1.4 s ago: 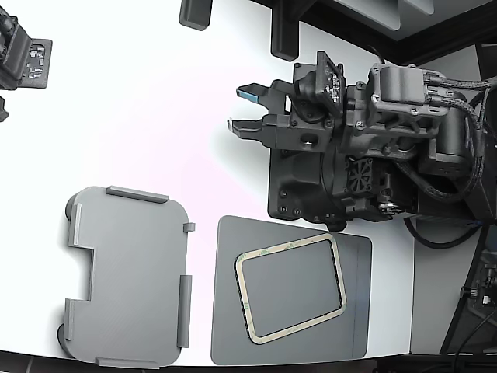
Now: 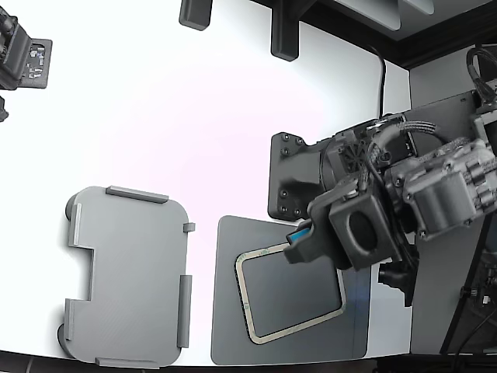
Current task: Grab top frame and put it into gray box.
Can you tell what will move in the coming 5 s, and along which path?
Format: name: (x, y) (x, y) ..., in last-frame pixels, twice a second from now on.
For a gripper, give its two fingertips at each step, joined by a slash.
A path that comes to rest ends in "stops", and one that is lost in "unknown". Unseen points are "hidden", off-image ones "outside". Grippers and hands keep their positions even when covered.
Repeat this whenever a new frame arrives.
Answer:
black robot gripper: (287, 237)/(284, 252) (300, 267)/(302, 288) (314, 296)/(319, 324) (320, 317)/(328, 347) (323, 314)/(328, 343) (323, 312)/(326, 339) (319, 312)/(322, 335) (315, 312)/(318, 332) (314, 312)/(317, 330) (315, 314)/(316, 325) (317, 324)/(318, 334)

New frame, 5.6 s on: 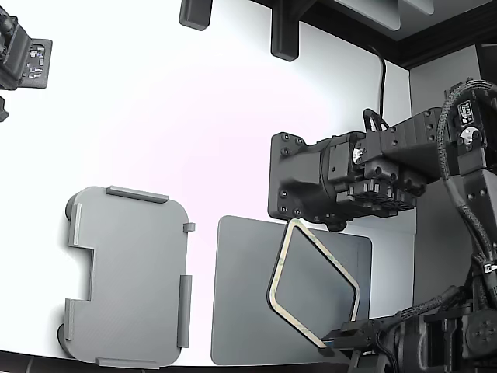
beige rectangular frame: (315, 291) (284, 301) (235, 297) (171, 303) (134, 281) (137, 286) (136, 284) (136, 282) (134, 277) stops
black robot gripper: (322, 340)/(321, 349) (269, 313)/(268, 319) (225, 247)/(225, 260) (195, 233)/(191, 245) (179, 249)/(177, 256) (180, 256)/(178, 262) (179, 256)/(177, 262) (179, 254)/(177, 260) (178, 249)/(175, 255) stops

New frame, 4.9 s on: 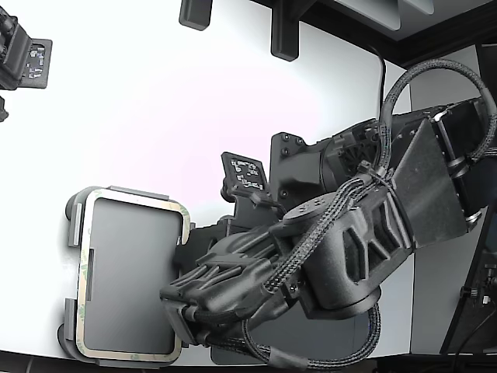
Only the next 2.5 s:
black robot gripper: (176, 250)/(174, 256) (175, 250)/(173, 256) (175, 250)/(172, 256) (174, 250)/(171, 257) (173, 247)/(168, 256) (161, 232)/(152, 239)

